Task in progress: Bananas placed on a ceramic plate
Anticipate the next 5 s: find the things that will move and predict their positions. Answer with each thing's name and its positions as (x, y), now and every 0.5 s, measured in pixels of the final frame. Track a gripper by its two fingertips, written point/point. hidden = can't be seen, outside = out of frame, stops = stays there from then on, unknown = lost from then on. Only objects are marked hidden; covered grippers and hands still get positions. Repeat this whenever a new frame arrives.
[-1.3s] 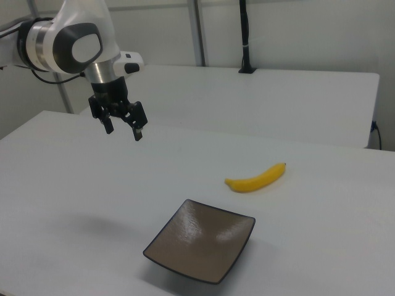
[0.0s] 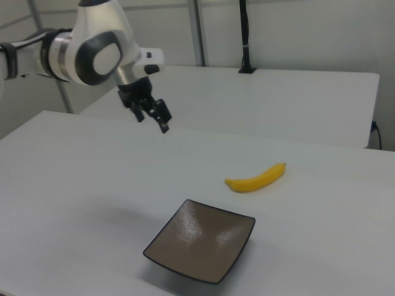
yellow banana: (258, 181) (258, 181) (258, 181) (258, 181) (258, 181) (254, 176) (246, 178) (227, 200) (208, 222) (196, 238) (198, 239)
gripper: (166, 130)/(144, 121) (210, 150)/(192, 136) (248, 168)/(233, 152) (259, 184)/(246, 167) (263, 188)/(254, 175) (263, 182)/(259, 176) (251, 175)/(246, 170) (225, 179)/(219, 175) (202, 205)/(193, 201) (206, 217)/(180, 206) (205, 187)/(176, 179)

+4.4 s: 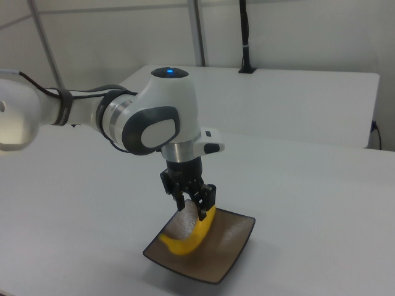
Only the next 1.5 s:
gripper: (203, 217)/(184, 209) (207, 204)/(178, 194) (180, 152)/(154, 145) (141, 130)/(115, 125)

